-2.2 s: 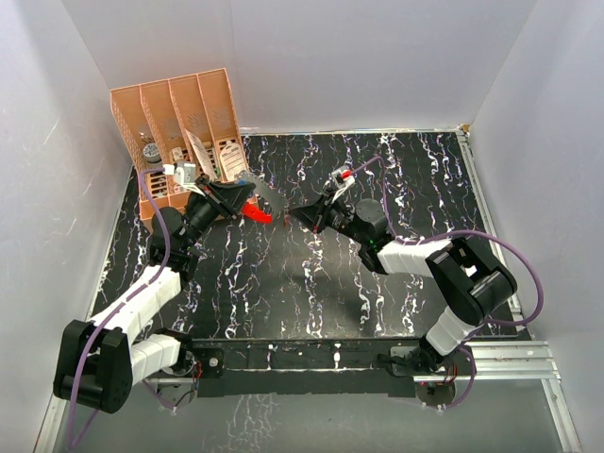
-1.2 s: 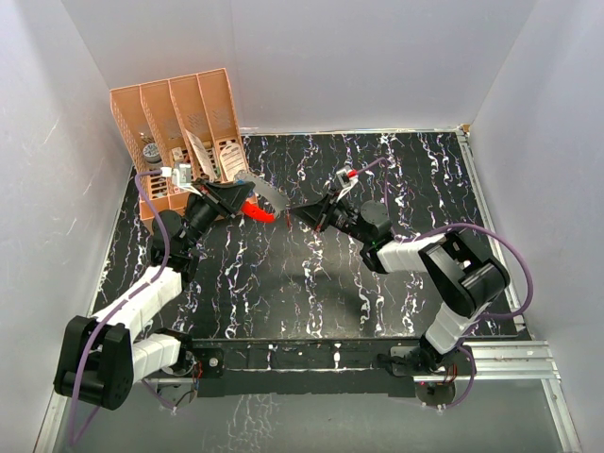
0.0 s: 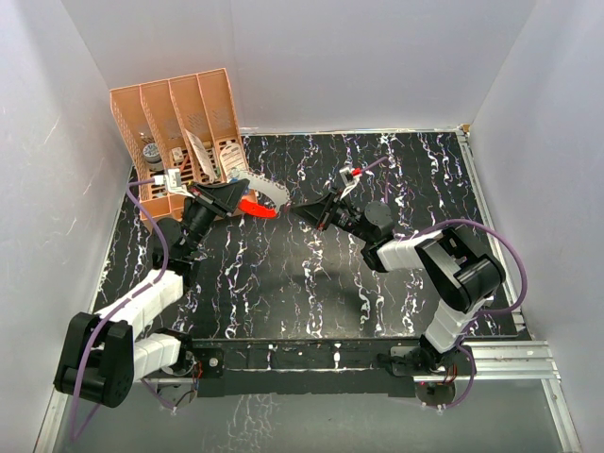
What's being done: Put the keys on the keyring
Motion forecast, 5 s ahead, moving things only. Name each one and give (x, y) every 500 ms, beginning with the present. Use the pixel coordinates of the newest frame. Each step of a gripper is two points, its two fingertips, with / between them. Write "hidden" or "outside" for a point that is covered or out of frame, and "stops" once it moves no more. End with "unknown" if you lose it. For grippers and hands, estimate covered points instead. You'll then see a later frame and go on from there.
robot's left gripper: (246, 178)/(247, 178) (246, 178)/(246, 178) (245, 178)/(246, 178) (246, 178)/(247, 178) (247, 179)/(248, 179) (247, 180)/(248, 179) (248, 180)/(249, 180) (248, 180)/(249, 180) (249, 183)/(250, 183) (256, 194)/(260, 192) (256, 196)/(263, 194)
robot's right gripper: (291, 208)/(292, 207) (292, 207)/(293, 206) (295, 208)/(297, 207) (296, 206)/(299, 203) (294, 203)/(297, 200) (291, 203)/(294, 200) (289, 205)/(291, 203) (290, 203)/(291, 202) (294, 204)/(294, 204) (293, 192)/(294, 192) (295, 196)/(296, 196)

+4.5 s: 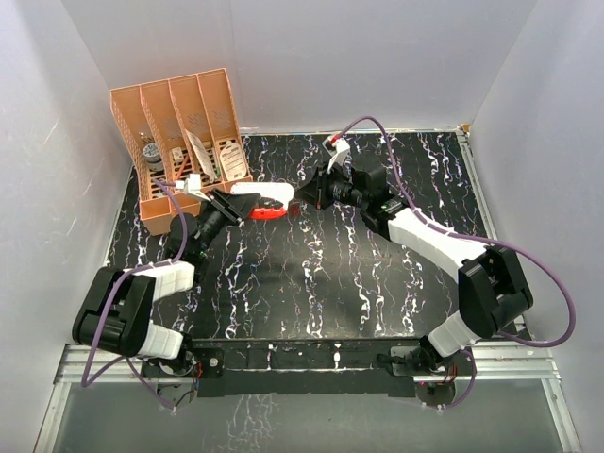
large metal keyring with red handle: (263, 199) (265, 201) (281, 200) (286, 196) (279, 198) (290, 203) (286, 203) (283, 204) (286, 211) (287, 216) (286, 219)
blue key: hidden hidden hidden hidden (299, 226) (308, 228) hidden hidden hidden hidden (290, 243)
red key: (294, 207) (293, 206) (291, 196) (292, 185) (289, 186) (287, 188) (287, 191) (285, 192) (285, 195) stops
robot's left gripper: (256, 194)/(260, 193) (255, 196)/(263, 194) (253, 201)/(264, 197) (246, 196)/(259, 194) (253, 189)/(264, 196) (272, 184)/(286, 200) (280, 185)/(298, 205) (286, 186)/(297, 198) (293, 192)/(294, 193) (290, 201)/(291, 203) (292, 200)/(293, 201)
robot's right gripper: (293, 194)/(294, 193) (295, 197)/(296, 196) (292, 184)/(293, 184) (293, 176)/(294, 175) (290, 172)/(290, 172) (288, 173)/(289, 173) (287, 177)/(287, 177) (286, 181)/(287, 181) (288, 187)/(289, 187) (282, 195)/(282, 195) (286, 187)/(288, 188)

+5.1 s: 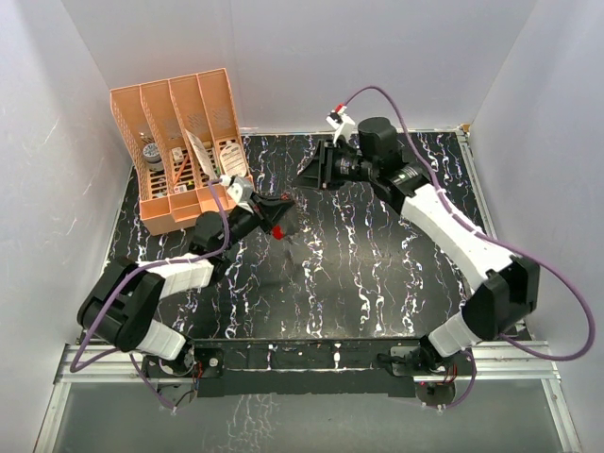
large metal keyring with red handle: (286, 219) (287, 218) (288, 217) (289, 216) (289, 215) (287, 212) (282, 204) (277, 205) (272, 207) (272, 207) (280, 206)
blue key: (290, 243) (297, 245) (304, 248) (308, 250) (308, 249) (304, 243) hidden hidden (275, 227) (269, 227) hidden
red key: (286, 197) (286, 194) (287, 190) (287, 188) (286, 187) (286, 185) (286, 181) hidden hidden hidden (282, 179)
robot's left gripper: (293, 199)/(294, 200) (294, 195)/(295, 196) (294, 194)/(295, 195) (294, 191)/(295, 192) (294, 191)/(295, 192) (294, 191)/(295, 192) (292, 185)/(294, 186) (295, 183)/(296, 184) (294, 174)/(296, 176) (282, 189)/(284, 190) (287, 178)/(288, 179)
robot's right gripper: (292, 182)/(296, 182) (306, 189)/(314, 186) (293, 181)/(300, 178) (287, 181)/(295, 179) (288, 178)/(291, 177) (289, 178)/(290, 177) (286, 171)/(288, 171) (293, 173)/(294, 172) (298, 166)/(299, 165) (303, 173)/(310, 171) (302, 185)/(311, 181)

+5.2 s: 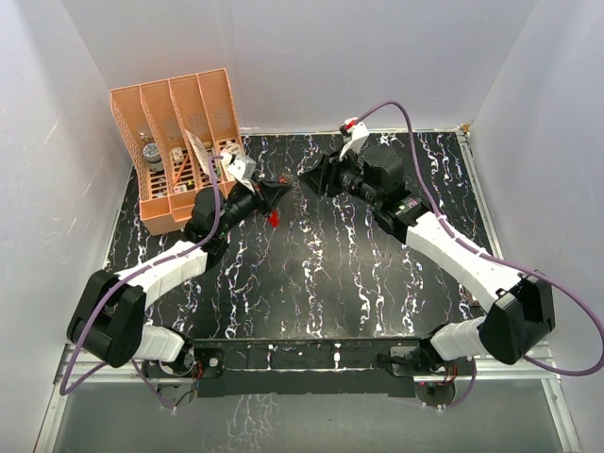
large metal keyring with red handle: (283, 206) (285, 210) (287, 212) (287, 212) (287, 212) (284, 207) (284, 199) (282, 196) (283, 191) stops
blue key: hidden (295, 238) (297, 239) (298, 241) (299, 242) (292, 233) (288, 217) (283, 210) hidden (307, 185) (304, 196)
red key: (282, 179) (286, 184) (288, 186) (289, 187) (290, 186) (292, 186) (297, 178) (299, 180) (303, 188) hidden hidden
robot's right gripper: (300, 175)/(309, 172) (295, 172)/(303, 169) (291, 175)/(298, 172) (292, 175)/(296, 174) (293, 176)/(294, 175) (296, 177)/(298, 177) stops

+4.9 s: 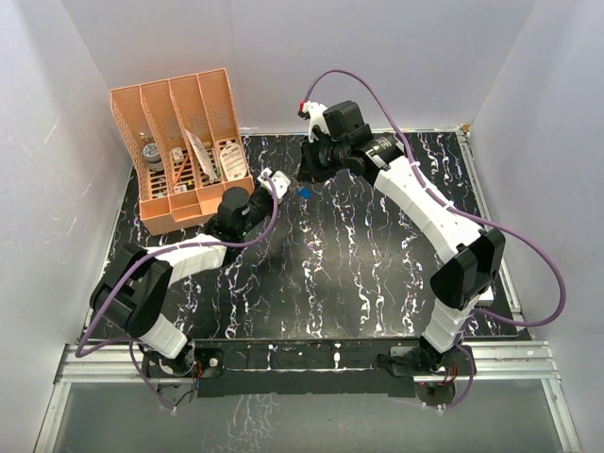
blue key: (305, 193) (297, 217) (304, 211) (306, 212) (298, 227) (307, 207) (297, 208) hidden hidden hidden (304, 221)
robot's left gripper: (286, 184)/(288, 186) (274, 184)/(285, 192) (274, 182)/(291, 197) (278, 174)/(298, 192) (278, 166)/(299, 187) (288, 176)/(301, 191) (297, 184)/(299, 185) (296, 182)/(297, 183) stops

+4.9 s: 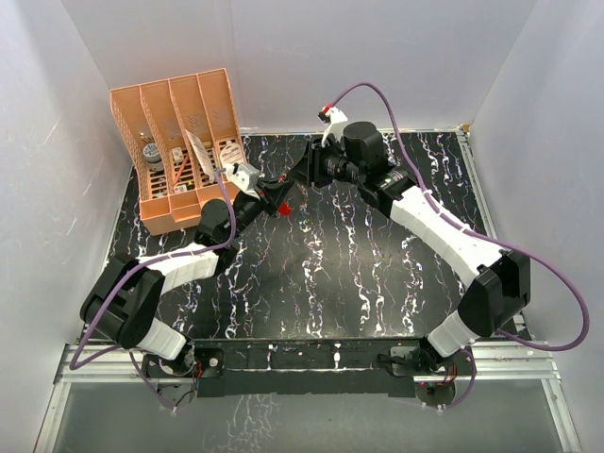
red key: (285, 176) (284, 177) (287, 181) (290, 188) (294, 191) (297, 190) (290, 184) (285, 178) (286, 179) stops
robot's left gripper: (292, 179)/(294, 180) (293, 179)/(294, 180) (295, 182)/(296, 183) (294, 189)/(295, 190) (296, 190)/(299, 193) (302, 189)/(303, 191) (296, 188)/(298, 189) (294, 183)/(296, 184) (298, 184)/(299, 185) stops
robot's right gripper: (288, 173)/(294, 171) (288, 172)/(289, 171) (293, 176)/(294, 176) (294, 184)/(295, 183) (297, 188)/(299, 188) (300, 188)/(301, 187) (297, 187)/(304, 184) (296, 175)/(306, 171) (292, 172)/(302, 168) (289, 175)/(296, 172) (290, 173)/(294, 171)

